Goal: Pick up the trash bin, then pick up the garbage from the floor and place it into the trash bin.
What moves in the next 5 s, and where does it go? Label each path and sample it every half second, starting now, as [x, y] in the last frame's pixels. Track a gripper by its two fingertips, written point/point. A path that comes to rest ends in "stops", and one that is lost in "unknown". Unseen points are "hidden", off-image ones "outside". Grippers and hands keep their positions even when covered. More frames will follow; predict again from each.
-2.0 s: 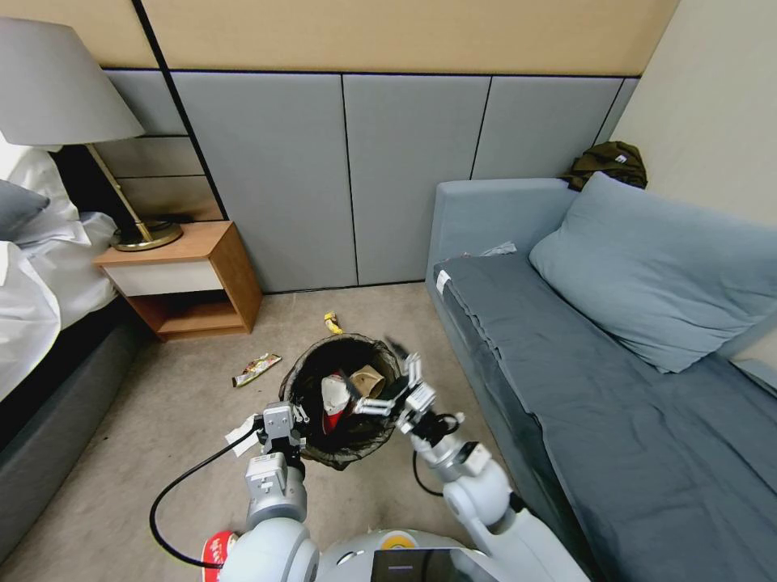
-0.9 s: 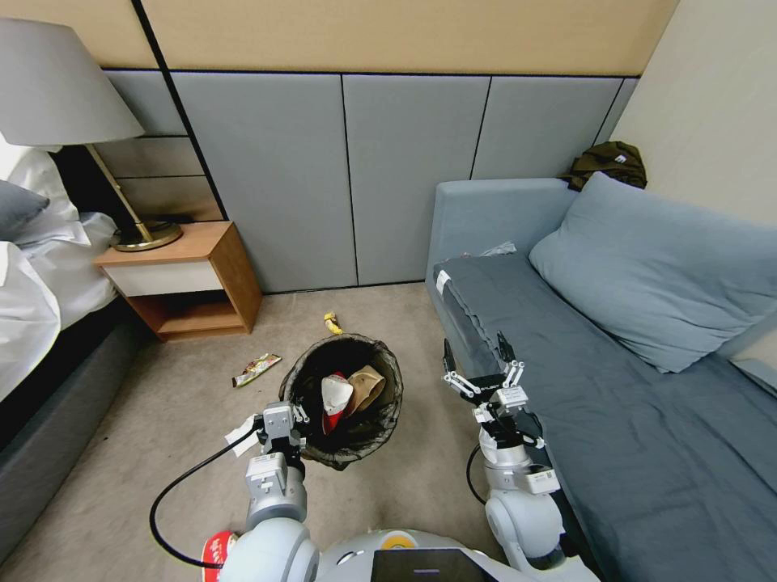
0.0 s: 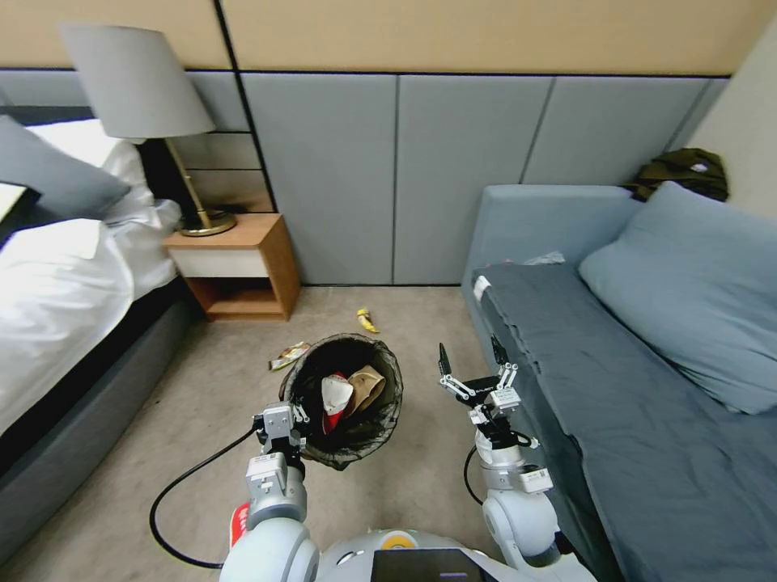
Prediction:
yellow snack wrapper: [367, 320] [415, 321] [452, 326] [450, 326] [452, 329] [454, 339] [457, 350] [461, 362] [465, 373] [468, 385] [470, 389]
long multicolored foil wrapper: [290, 355] hidden [376, 337] [376, 337] [376, 339] hidden hidden hidden hidden hidden hidden

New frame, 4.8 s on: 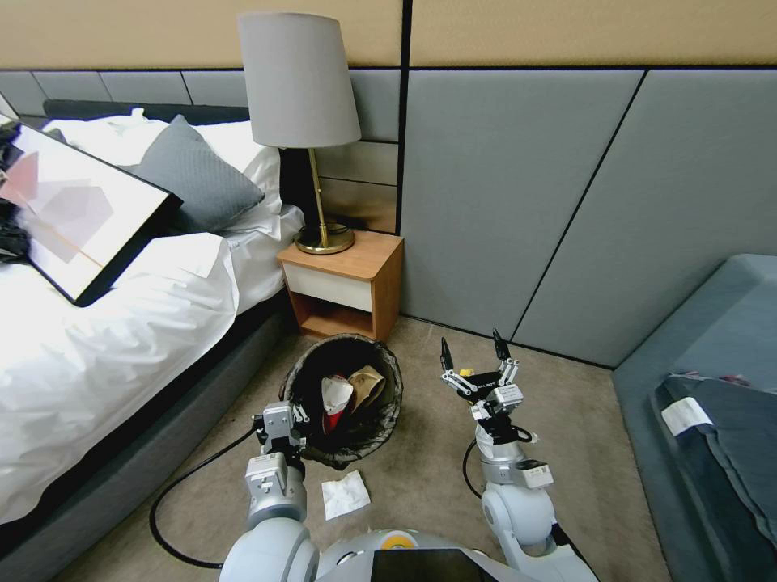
yellow snack wrapper: [470, 389] [470, 389] [470, 389] [470, 389] [470, 389] [470, 389] [470, 389] [469, 389] [470, 390] [472, 386] [470, 372]
robot's right gripper: [492, 332]/[443, 341] [493, 330]/[446, 336] [492, 359]/[455, 359] [489, 389]/[457, 390] [482, 391]/[453, 393] [478, 396]/[450, 399] [479, 400]/[452, 402] [481, 399]/[457, 400] [473, 400]/[464, 400] [469, 401]/[469, 401] [465, 383]/[465, 383]

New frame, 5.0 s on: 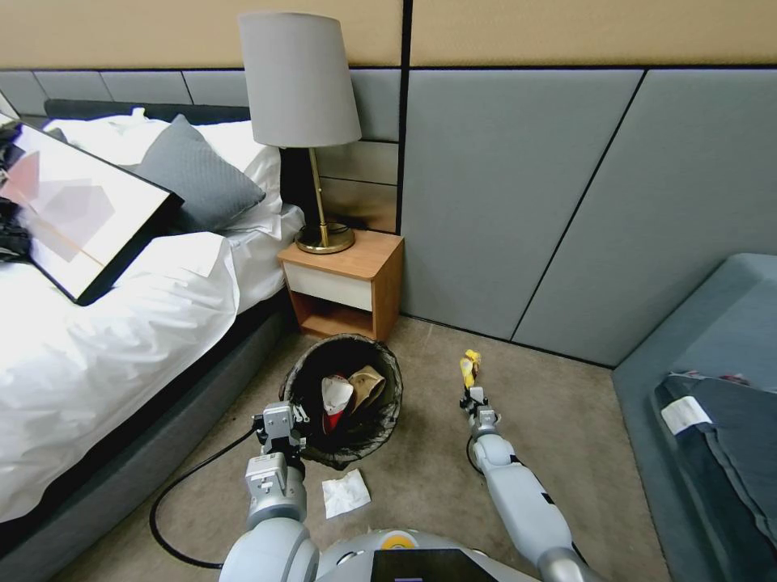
yellow snack wrapper: [470, 371] [406, 361] [341, 350] [342, 364] [350, 363] [360, 376] [361, 409] stops
robot's right gripper: [465, 381]/[465, 381] [402, 327]/[402, 327] [339, 378]/[338, 379] [343, 386]/[343, 387] [352, 383]/[350, 384] [363, 376]/[343, 393] [369, 376]/[336, 404] [372, 357]/[335, 389] [440, 305]/[389, 325] [497, 328]/[447, 334] [496, 332]/[447, 337]

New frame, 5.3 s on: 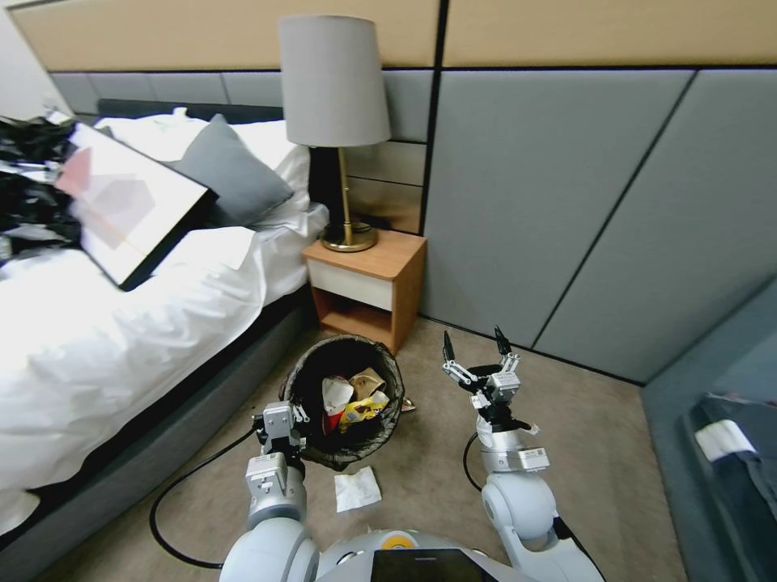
long multicolored foil wrapper: [388, 406] [427, 411] [466, 424] [477, 429] [488, 433] stops
robot's right gripper: [494, 328]/[445, 334] [492, 330]/[444, 336] [491, 330]/[443, 336] [492, 328]/[444, 334] [507, 326]/[460, 332] [508, 355]/[472, 362] [502, 395]/[474, 407] [496, 408]/[473, 426] [489, 412]/[469, 430] [485, 415]/[465, 434] [480, 425]/[466, 438]

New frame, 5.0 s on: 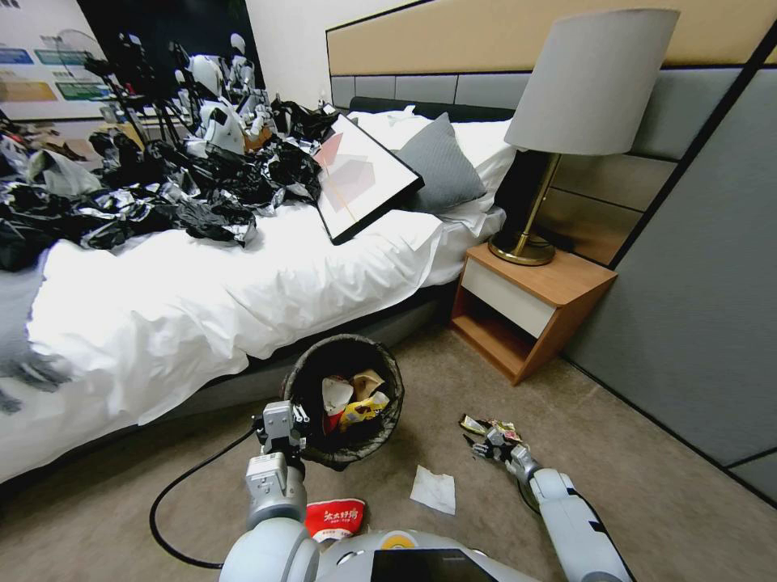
long multicolored foil wrapper: [490, 429] [488, 432] [487, 426] [461, 376] [397, 357] [360, 375] [357, 378] [357, 376] [355, 381] [354, 389] [356, 390]
robot's right gripper: [480, 425]/[466, 438] [475, 429]/[471, 432] [472, 417]/[472, 417] [445, 365]/[445, 365] [376, 347]/[375, 347] [338, 384]/[338, 384] [341, 380]/[341, 380] [354, 367]/[345, 375] [365, 363]/[338, 388] [374, 356]/[341, 389] [442, 317]/[395, 338]

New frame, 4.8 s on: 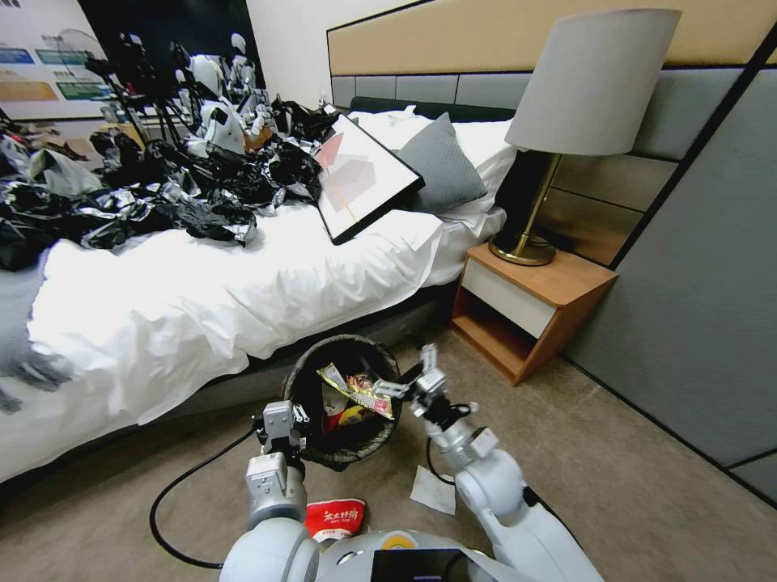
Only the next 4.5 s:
robot's right gripper: [410, 325]/[366, 352] [472, 321]/[424, 338] [481, 346]/[436, 361] [457, 398]/[423, 416] [456, 435]/[429, 457] [458, 449]/[435, 472] [455, 462]/[436, 489] [445, 467]/[427, 497] [441, 472]/[423, 500] [440, 475]/[428, 491]

